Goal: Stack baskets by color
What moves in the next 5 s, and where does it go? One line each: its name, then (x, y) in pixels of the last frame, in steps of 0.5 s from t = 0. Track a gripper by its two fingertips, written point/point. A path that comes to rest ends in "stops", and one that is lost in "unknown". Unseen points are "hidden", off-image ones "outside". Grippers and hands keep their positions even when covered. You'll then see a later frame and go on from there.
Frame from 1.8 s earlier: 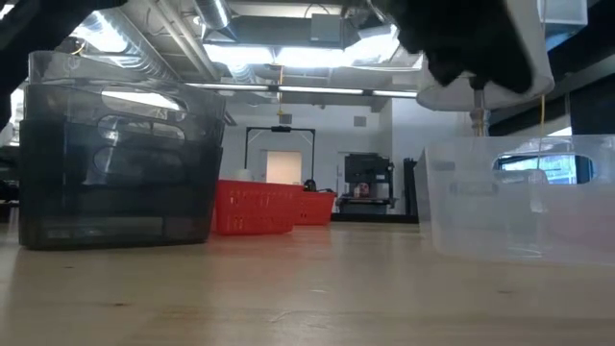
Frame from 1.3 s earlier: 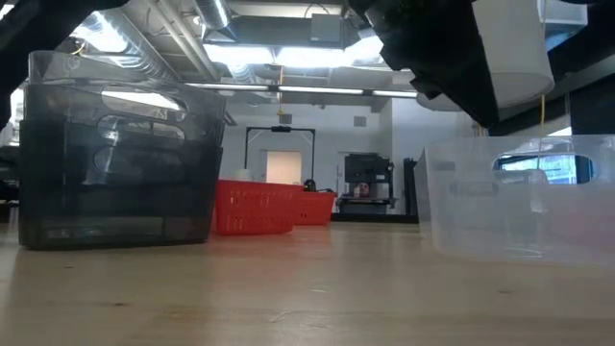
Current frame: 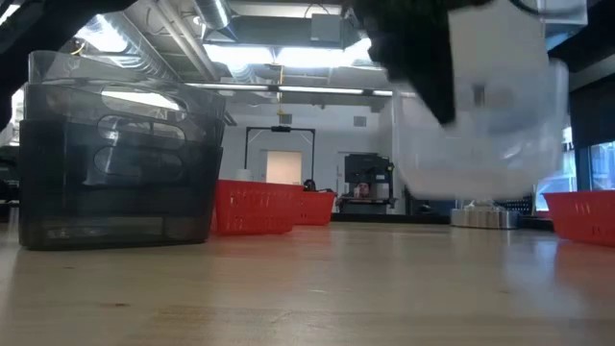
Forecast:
clear plastic bin: (480, 130) (307, 50) (249, 62) (196, 79) (188, 120) (185, 153) (191, 174) (199, 186) stops
robot's left gripper: (455, 104)/(455, 104) (314, 36)/(314, 36) (272, 60)/(272, 60) (220, 72)/(220, 72) (212, 115)/(212, 115) (212, 142)/(212, 142) (210, 165)/(210, 165) (222, 174)/(223, 174) (223, 166)/(229, 165) (232, 107)/(237, 105) (234, 56)/(237, 51)

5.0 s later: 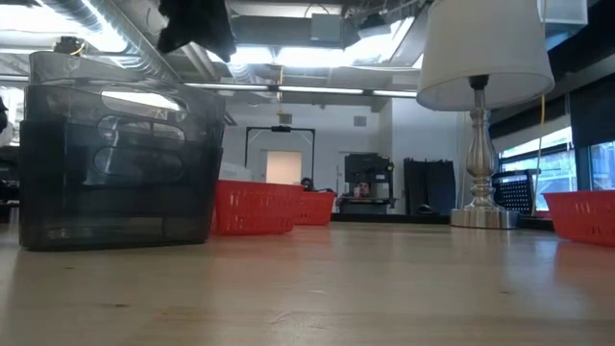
clear plastic bin: hidden hidden hidden hidden hidden (533, 50) (399, 69) (384, 76) (372, 81) stops
robot's left gripper: (234, 56)/(237, 51) (223, 33)/(225, 26) (216, 20)/(217, 12) (216, 20)/(217, 13) (214, 17)/(215, 9) (209, 7)/outside outside outside outside (318, 20)/(315, 26) (315, 30)/(312, 36)
robot's right gripper: outside outside outside outside outside (554, 90)/(553, 90) (395, 93)/(395, 93) (377, 91)/(377, 91) stops

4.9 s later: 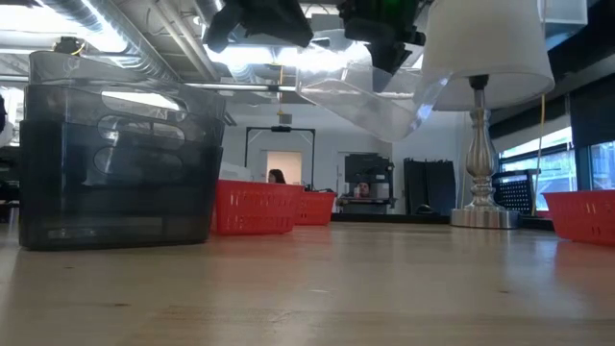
clear plastic bin: (202, 189) (202, 189) (202, 189) (202, 189) (202, 189) (202, 189) (202, 189) (202, 189) (203, 189) (205, 189) (217, 189)
clear plastic bin: (372, 82) (373, 84) (371, 83) (370, 86) (369, 87) (364, 87) (336, 76) (261, 96) (210, 120) (211, 136) (221, 152)
robot's left gripper: (315, 32)/(312, 38) (313, 30)/(310, 36) (314, 46)/(310, 53) (320, 65)/(316, 72) (318, 69)/(317, 70) (313, 77)/(313, 77) (284, 75)/(284, 76) (209, 83)/(209, 83) (154, 95)/(154, 95) (151, 108)/(151, 108) (163, 129)/(163, 129)
robot's right gripper: (377, 93)/(377, 93) (378, 88)/(378, 88) (377, 86)/(377, 86) (377, 86)/(377, 86) (377, 86)/(377, 86) (369, 87)/(374, 83) (363, 49)/(367, 46) outside/(367, 3) stops

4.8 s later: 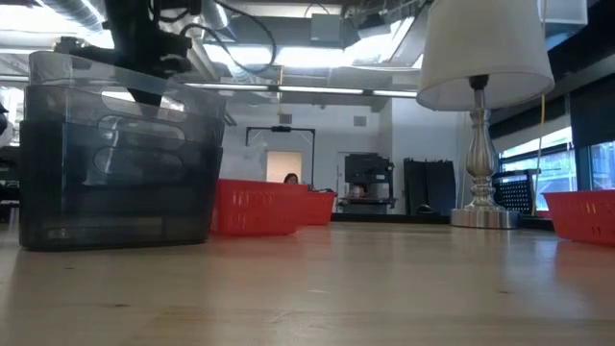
clear plastic bin: (207, 189) (229, 189) (234, 189) stops
clear plastic bin: (211, 146) (232, 160) (232, 164) (234, 173) (235, 179) stops
red plastic basket: (257, 208) (270, 209) (270, 209) (270, 209) (270, 209) (270, 209) (271, 208) (281, 199) (302, 148) (321, 125) (324, 153)
robot's left gripper: (155, 119)/(155, 119) (179, 124)/(179, 124) (184, 129)/(182, 129) (193, 109)/(191, 110) (192, 38)/(191, 38) outside outside outside (165, 5)/(160, 2) stops
robot's right gripper: outside/(365, 3) outside/(365, 3) outside/(365, 3) outside/(362, 1) (336, 25)/(349, 40) (305, 114)/(324, 123) (285, 177)/(306, 183) (296, 214)/(304, 214) (334, 149)/(335, 149) (347, 117)/(348, 117) (339, 155)/(339, 155)

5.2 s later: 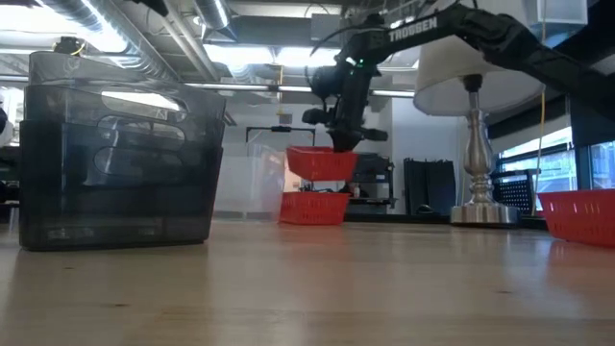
clear plastic bin: (235, 189) (235, 189) (234, 189) (231, 189) (225, 189) (219, 189) stops
clear plastic bin: (235, 179) (235, 179) (234, 179) (231, 179) (225, 178) (219, 178) stops
red plastic basket: (321, 163) (319, 167) (316, 167) (316, 178) (317, 176) (308, 166) (303, 174) (307, 174) (304, 197) (304, 202) (304, 202)
red plastic basket: (314, 209) (314, 209) (313, 209) (313, 209) (311, 208) (305, 208) stops
robot's right gripper: (336, 169)/(336, 169) (334, 172)/(334, 172) (330, 171)/(330, 171) (331, 183)/(331, 183) (331, 184)/(331, 184) (322, 164)/(322, 164) (316, 181)/(317, 181) (322, 181)/(322, 181) (318, 179)/(324, 181) (346, 128)/(352, 130) (350, 41)/(354, 46)

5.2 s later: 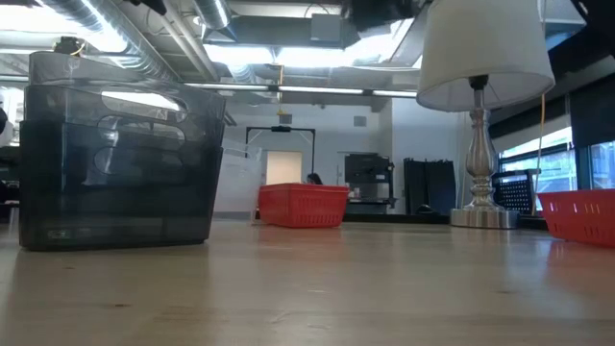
red plastic basket: (304, 202) (304, 202) (304, 202) (304, 202) (304, 202) (304, 202) (304, 202) (304, 202) (324, 203) (337, 204) (337, 204)
red plastic basket: (304, 209) (304, 209) (304, 209) (304, 209) (304, 209) (304, 209) (304, 209) (304, 209) (324, 210) (337, 210) (337, 210)
red plastic basket: (585, 217) (585, 217) (585, 217) (585, 217) (583, 217) (554, 206) (443, 157) (326, 141) (318, 161) (339, 161) (350, 152)
robot's left gripper: (167, 9)/(163, 5) outside outside outside outside outside outside outside (166, 1)/outside (166, 1)/outside outside
robot's right gripper: (355, 22)/(359, 29) (476, 53)/(485, 56) (564, 114)/(577, 114) (597, 167)/(610, 165) (598, 180)/(611, 179) (584, 215)/(588, 215) (414, 113)/(415, 114) (307, 106)/(308, 106) (312, 142)/(313, 143) (326, 115)/(326, 115) (343, 121)/(343, 121)

